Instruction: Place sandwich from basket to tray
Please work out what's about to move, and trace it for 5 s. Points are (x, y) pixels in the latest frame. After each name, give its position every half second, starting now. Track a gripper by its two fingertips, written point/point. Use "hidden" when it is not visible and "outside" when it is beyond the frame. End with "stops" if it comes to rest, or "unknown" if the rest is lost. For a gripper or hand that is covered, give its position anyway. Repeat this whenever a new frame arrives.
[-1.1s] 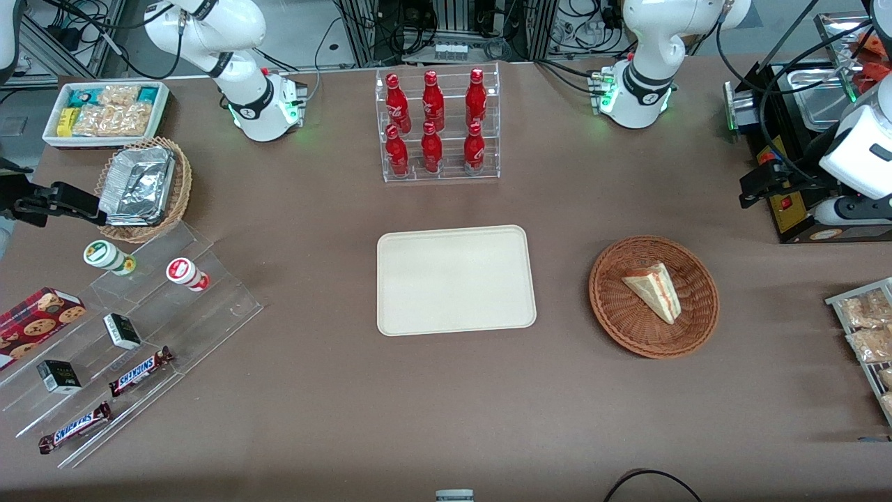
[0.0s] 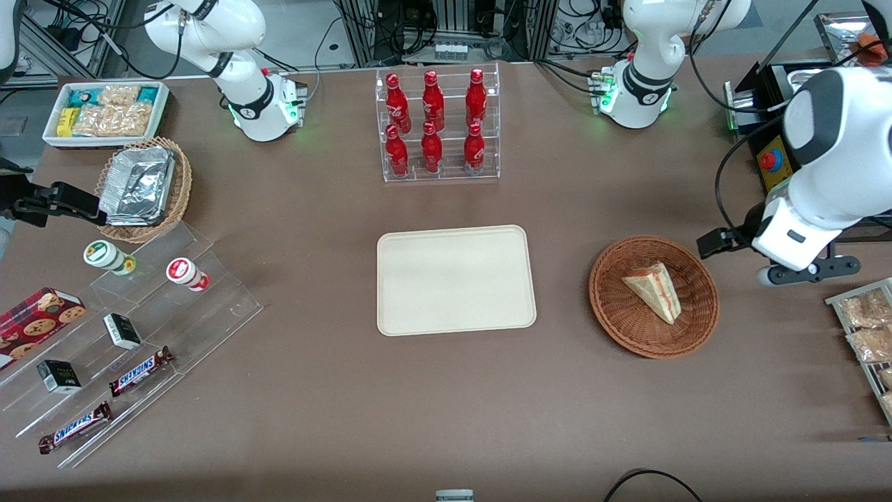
triangular sandwich: (655, 291) (655, 291) (655, 291) (656, 293) (656, 295) (656, 296) (656, 297) (652, 296) (602, 290) (554, 284) (507, 281)
gripper: (704, 254)/(752, 246) (691, 274)/(727, 252) (673, 277)/(704, 254) (655, 281)/(683, 257) (648, 283)/(676, 260) (643, 288)/(669, 266) (640, 289)/(663, 270) (648, 286)/(656, 278) (630, 273)/(637, 269) (537, 258)/(545, 255) (482, 265)/(489, 263)

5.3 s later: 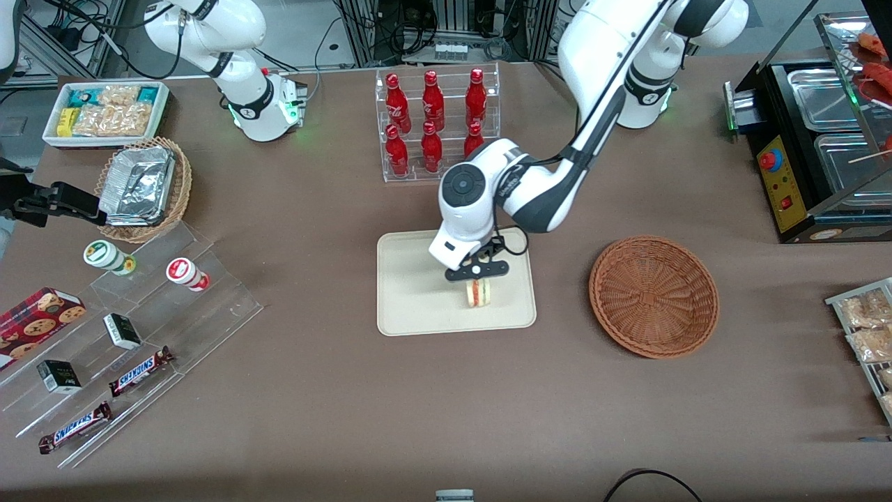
triangular sandwich: (477, 279) (469, 275) (461, 271) stops
gripper: (471, 261)/(479, 260) (459, 258)/(466, 257) (454, 256)/(461, 255) (438, 259)/(469, 256) (457, 253)/(499, 243) (555, 233)/(604, 217) (640, 196)/(695, 188) (700, 181)/(758, 180) (729, 183)/(787, 182) (739, 193)/(798, 191) (740, 196)/(800, 195)

